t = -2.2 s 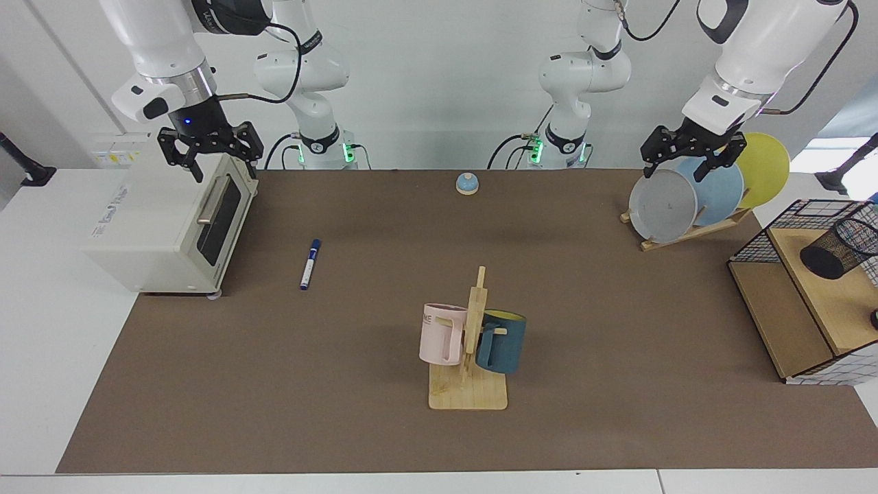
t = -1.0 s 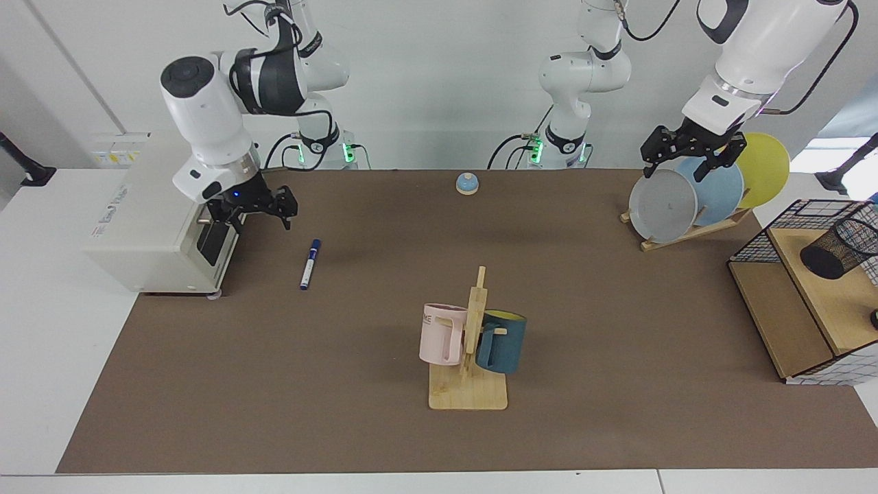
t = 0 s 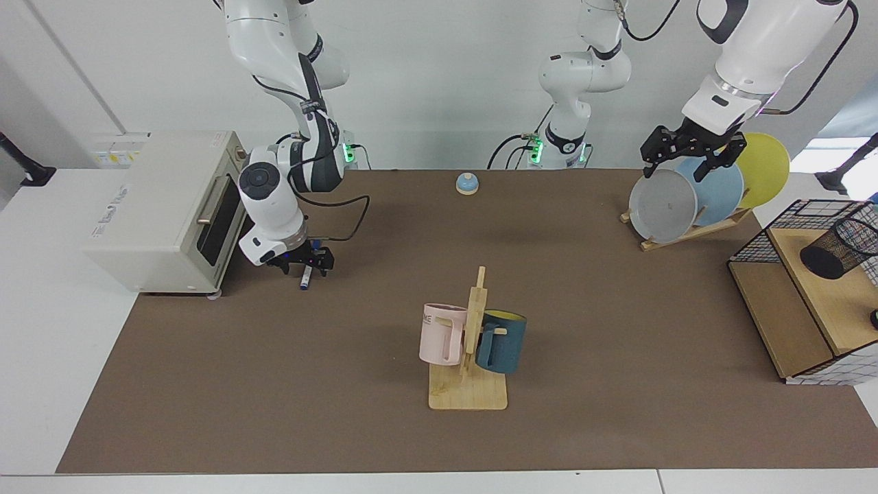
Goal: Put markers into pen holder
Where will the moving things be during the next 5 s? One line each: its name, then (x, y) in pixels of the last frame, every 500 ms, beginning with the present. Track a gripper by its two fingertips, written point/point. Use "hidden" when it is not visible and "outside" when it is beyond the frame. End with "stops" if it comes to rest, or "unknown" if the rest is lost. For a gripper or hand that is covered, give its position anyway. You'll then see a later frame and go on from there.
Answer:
blue and white marker: (310, 265) (310, 265) (310, 265) (310, 265) (309, 266) (334, 260) (401, 217) (478, 197) (520, 199) (520, 206) (521, 197)
robot's left gripper: (646, 175)/(692, 178) (646, 175)/(692, 178) (646, 175)/(692, 178) (646, 175)/(692, 178) (643, 175)/(688, 178) (637, 172)/(683, 177) (635, 169)/(680, 173) (631, 160)/(677, 173) (604, 141)/(646, 161) (578, 134)/(608, 159) (555, 154)/(582, 178)
robot's right gripper: (286, 272)/(322, 274) (297, 275)/(312, 276) (294, 276)/(308, 278) (290, 275)/(313, 277) (299, 278)/(306, 279) (319, 274)/(324, 276) (381, 220)/(385, 224) (464, 209)/(465, 215) (502, 204)/(503, 211) stops

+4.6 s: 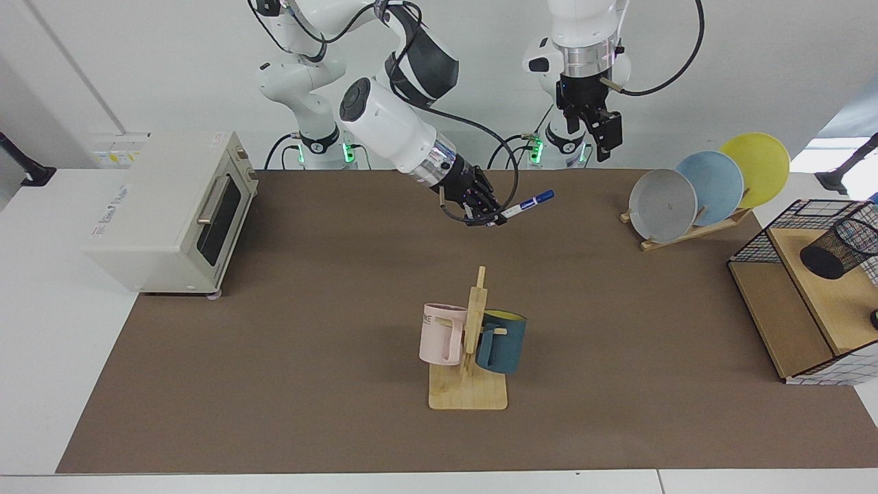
blue and white marker: (520, 207) (521, 195) (517, 191) (516, 191) (515, 190) (514, 190) (512, 192) (513, 190) (526, 187) (595, 202) (700, 198)
robot's left gripper: (574, 133)/(602, 159) (549, 156)/(577, 181) (527, 156)/(556, 180) (521, 170)/(545, 190) (527, 180)/(534, 186) (526, 181)/(533, 187) (526, 183)/(531, 188) (528, 182)/(533, 187) (537, 175)/(543, 180) (602, 185)/(610, 189) (705, 180)/(715, 183)
robot's right gripper: (502, 212)/(502, 218) (502, 203)/(504, 209) (501, 196)/(502, 202) (501, 196)/(502, 202) (499, 196)/(501, 201) (493, 186)/(502, 203) (484, 171)/(499, 198) (482, 170)/(499, 197) (415, 187)/(444, 207) (335, 205)/(374, 217) (256, 216)/(301, 219)

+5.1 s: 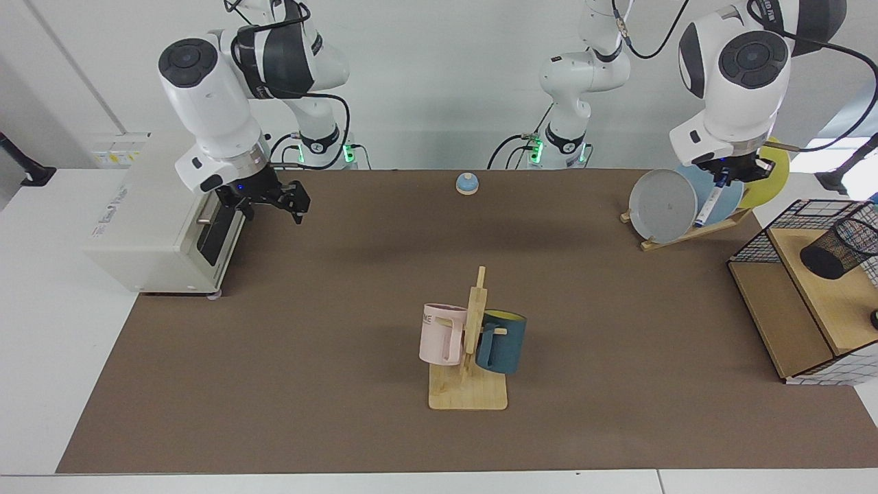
blue and white marker: (713, 198) (805, 188) (875, 180) hidden (871, 233) (858, 243) stops
robot's left gripper: (719, 178)/(729, 181) (848, 155)/(859, 160) outside outside outside (876, 217)/outside (869, 218)/(877, 225) (859, 202)/outside (861, 146)/outside (720, 160)/(771, 172) (650, 168)/(695, 174)
robot's right gripper: (249, 217)/(294, 219) (222, 210)/(272, 210) (227, 208)/(274, 208) stops

